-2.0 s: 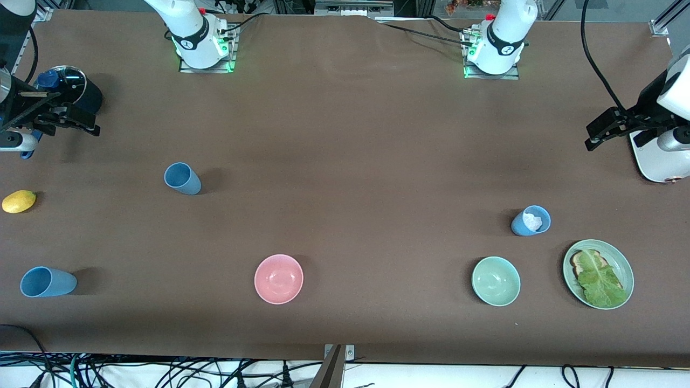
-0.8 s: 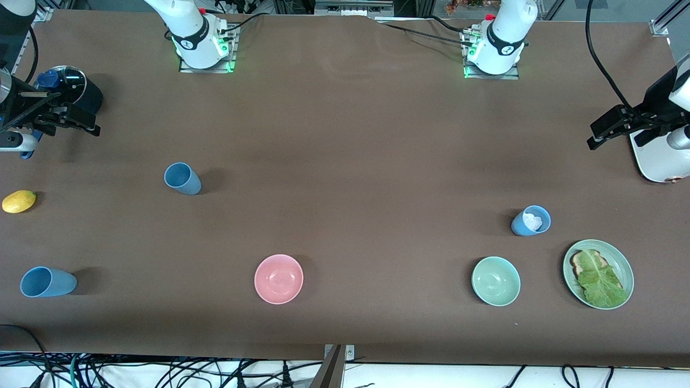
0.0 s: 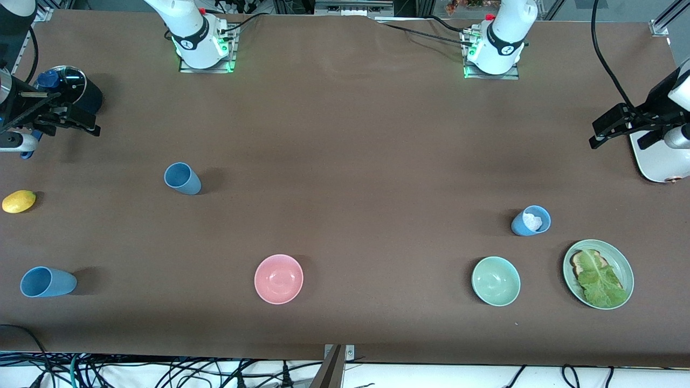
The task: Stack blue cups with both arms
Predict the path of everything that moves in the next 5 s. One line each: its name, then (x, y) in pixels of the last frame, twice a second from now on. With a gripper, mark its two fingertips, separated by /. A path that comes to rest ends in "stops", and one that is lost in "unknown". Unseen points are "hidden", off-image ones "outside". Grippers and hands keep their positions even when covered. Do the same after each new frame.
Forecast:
robot's left gripper: (593, 144)/(637, 145) (595, 145)/(640, 146) (598, 146)/(644, 146) (597, 146)/(643, 146) (581, 177)/(624, 178) (560, 210)/(599, 210) (545, 228)/(580, 228) (539, 231)/(571, 231) (538, 226)/(569, 228) (538, 221)/(569, 224) (534, 219)/(564, 222)

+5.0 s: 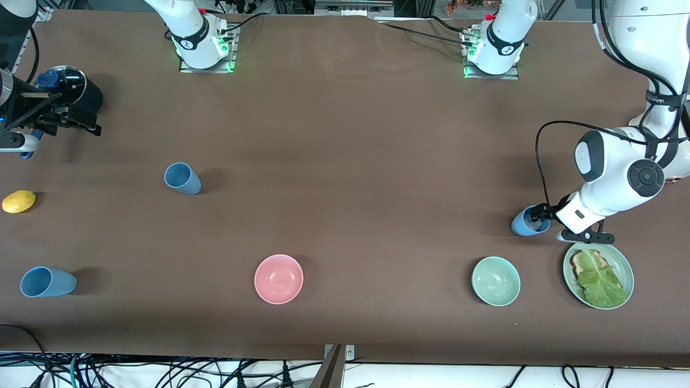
blue cup with crumpled white paper: (530, 221) (530, 221) (531, 221) (524, 224) (501, 222) (460, 212) (412, 199) (372, 190) (352, 186) stops
robot's left gripper: (534, 219)/(565, 222) (532, 222)/(558, 224) (541, 224)/(544, 224) (535, 228)/(536, 228) (513, 223)/(515, 223) (469, 214)/(471, 213) (421, 196)/(422, 195) (378, 183)/(379, 182) (359, 182)/(360, 181) (355, 185)/(359, 183) (348, 192)/(368, 180)
robot's right gripper: (57, 132)/(98, 132) (57, 132)/(98, 132) (57, 132)/(98, 132) (58, 131)/(98, 132) (58, 131)/(98, 132) (58, 131)/(98, 132) (58, 132)/(99, 133) (86, 159)/(123, 160) (134, 185)/(166, 183) (145, 177)/(175, 175) (143, 172)/(173, 170)

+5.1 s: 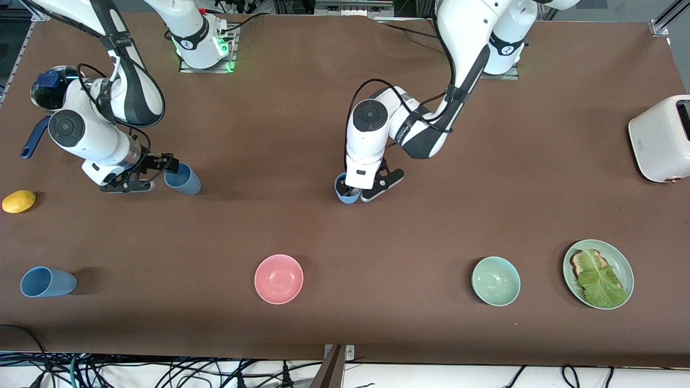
empty blue cup: (182, 178) (182, 177) (186, 177) (225, 177) (287, 172) (321, 174) (336, 177) (347, 179) stops
robot's left gripper: (348, 192)/(370, 178) (353, 181)/(378, 165) (381, 181)/(409, 163) (463, 187)/(499, 176) (538, 185)/(579, 184) (586, 170)/(628, 175) (586, 158)/(630, 164) (593, 135)/(640, 140) (592, 130)/(638, 134) (596, 129)/(642, 132) (591, 128)/(636, 133)
robot's right gripper: (145, 171)/(173, 170) (159, 175)/(170, 175) (169, 178)/(171, 178) (200, 173)/(202, 174) (270, 170)/(272, 170) (319, 178)/(321, 179) (328, 176)/(330, 177) (330, 177)/(332, 177) (333, 178)/(335, 179) (333, 178)/(335, 178) (326, 177)/(341, 179)

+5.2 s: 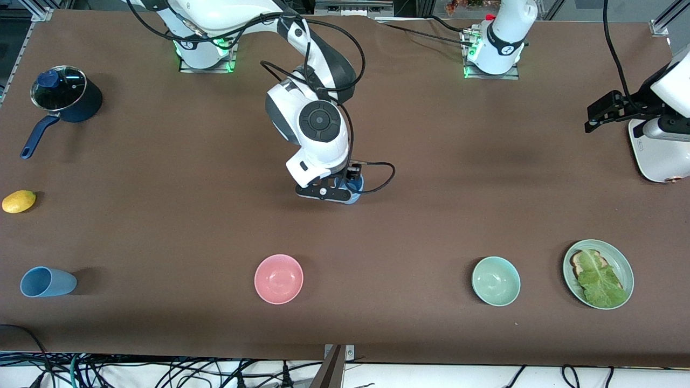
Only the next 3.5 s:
robot's right gripper: (321, 176)/(345, 180) (290, 185)/(324, 188) (224, 202)/(259, 203) (149, 198)/(186, 203) (66, 137)/(107, 140) (51, 114)/(92, 116) (54, 123)/(96, 124) (52, 128)/(94, 130)

